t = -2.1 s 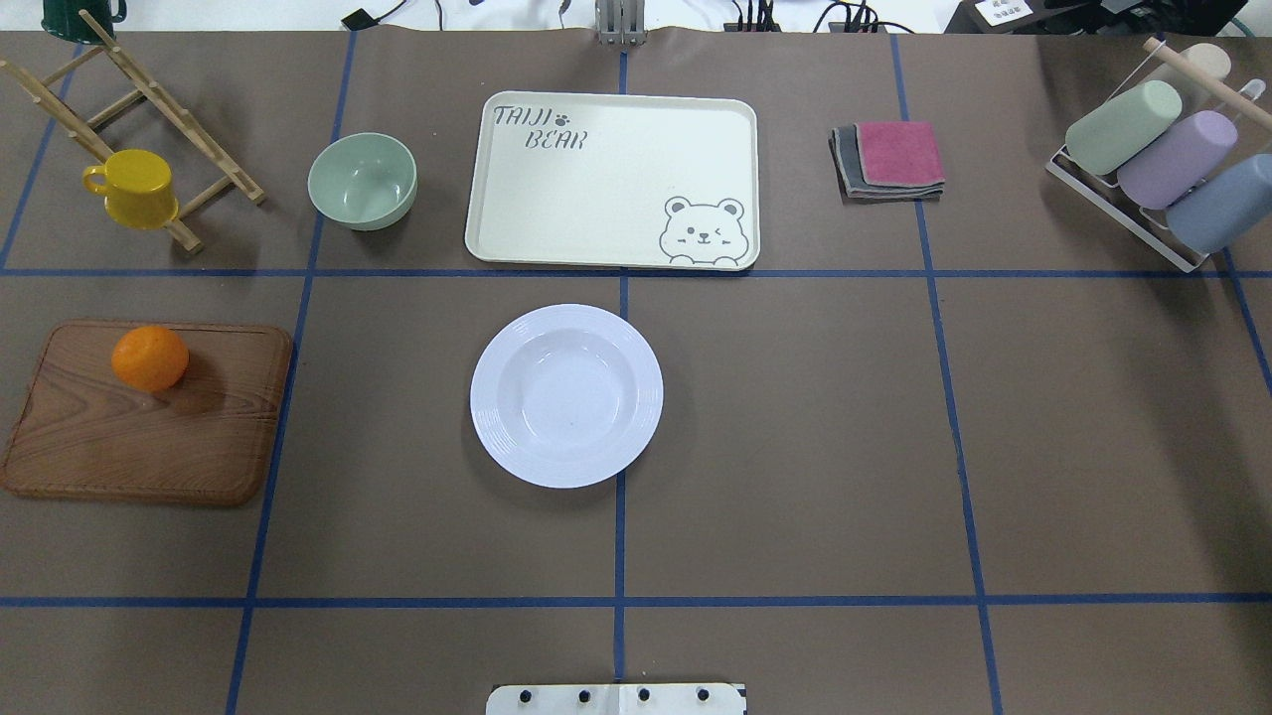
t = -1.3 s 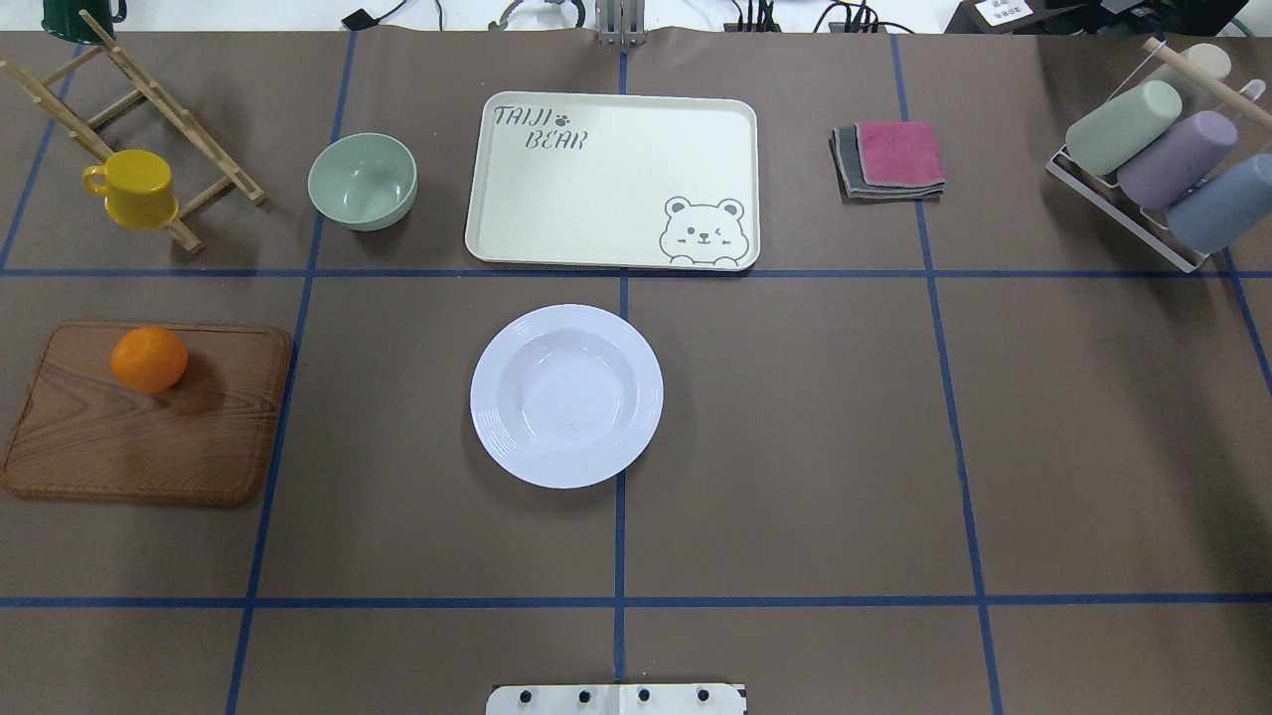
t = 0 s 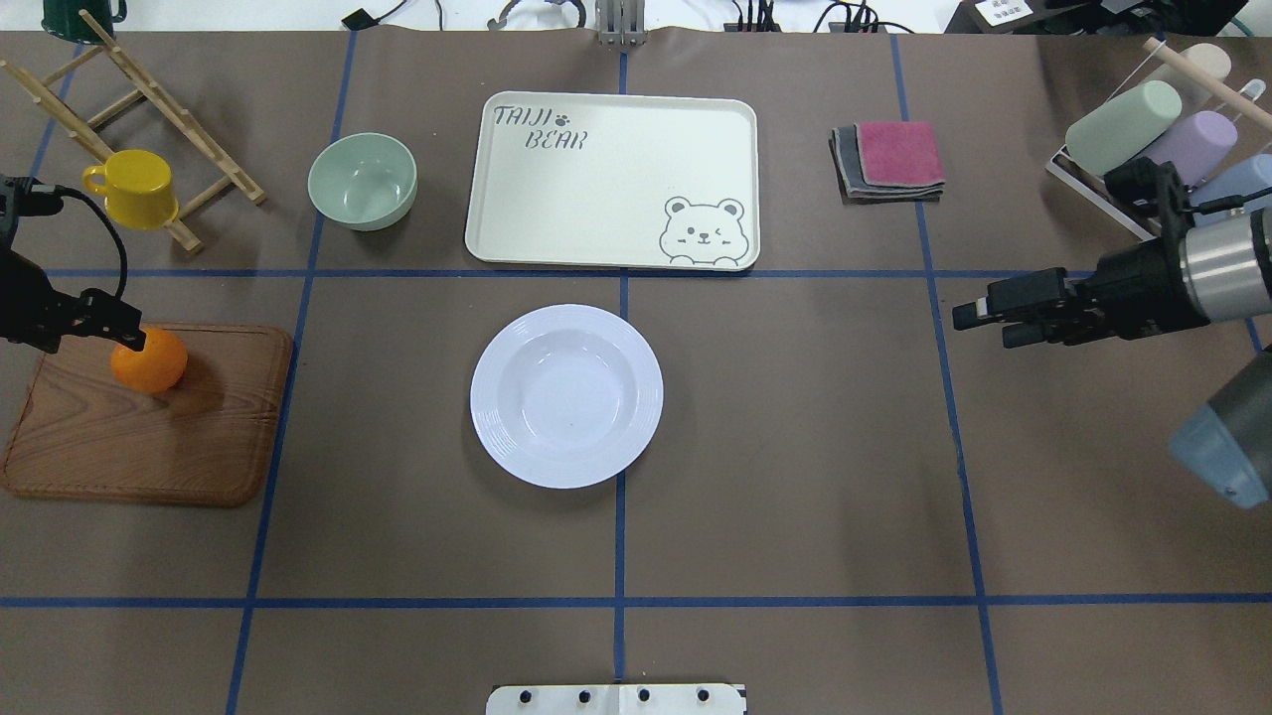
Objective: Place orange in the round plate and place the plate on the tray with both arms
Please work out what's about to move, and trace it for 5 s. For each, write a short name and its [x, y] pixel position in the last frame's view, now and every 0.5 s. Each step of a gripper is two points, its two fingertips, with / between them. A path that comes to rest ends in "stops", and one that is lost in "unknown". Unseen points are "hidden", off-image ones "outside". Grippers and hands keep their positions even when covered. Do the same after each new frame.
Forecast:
orange: [149, 360] [148, 360] [147, 361] [148, 361] [201, 355] [325, 345] [449, 350] [525, 380] [537, 392] stops
robot's left gripper: [58, 342]/[137, 341] [90, 345]/[166, 341] [100, 352]/[175, 347] [119, 360]/[190, 355] [156, 349]/[214, 342] [287, 319]/[348, 304] [426, 358]/[486, 338] [503, 386]/[563, 366] [502, 390]/[566, 368] [494, 380]/[565, 356] [446, 343]/[521, 321]
robot's right gripper: [954, 321]/[1001, 339] [848, 349]/[892, 372] [836, 360]/[880, 382] [834, 363]/[877, 384] [776, 386]/[819, 404] [693, 382]/[736, 405] [676, 384]/[713, 408] [657, 392]/[695, 415] [635, 389]/[675, 412] [621, 393]/[664, 416] [600, 399]/[643, 421]

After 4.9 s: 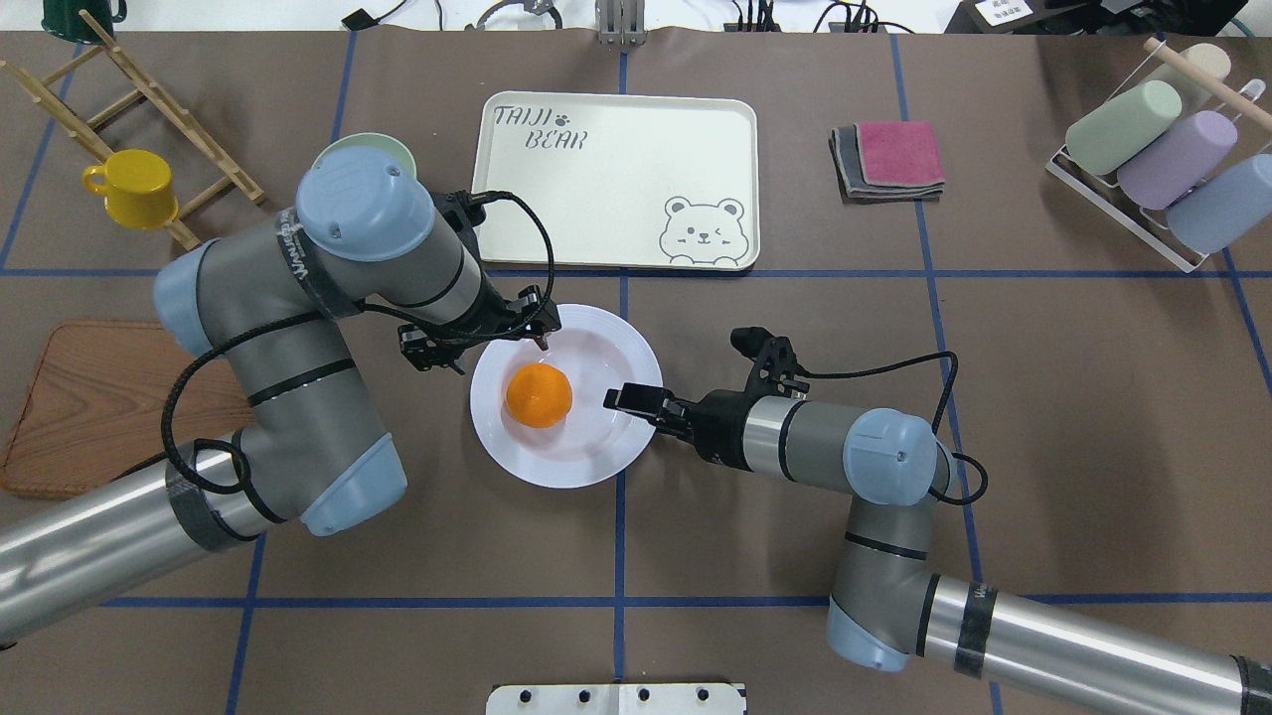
orange: [539, 395] [525, 389] [511, 371] [504, 248] [524, 149] [562, 139] [580, 161] [579, 173] [579, 181] stops
white round plate: [566, 395] [555, 392] [543, 379] [534, 264] [548, 169] [582, 157] [598, 177] [604, 184] stops
robot's left gripper: [465, 360]/[540, 338] [362, 288]/[439, 264] [284, 245]/[361, 223] [227, 226]/[304, 209] [145, 218]/[222, 216] [115, 220]/[192, 227] [112, 221]/[189, 228] [110, 220]/[187, 227] [93, 225]/[171, 233] [16, 249]/[92, 267] outside
robot's right gripper: [605, 398]/[649, 421] [595, 402]/[624, 417] [598, 392]/[600, 393] [589, 305]/[591, 307] [593, 191]/[594, 194] [622, 192]/[623, 195] [627, 216]/[628, 219] [626, 205]/[660, 242] [718, 262]/[788, 275] [887, 231]/[967, 224] [1131, 234]/[1218, 229]

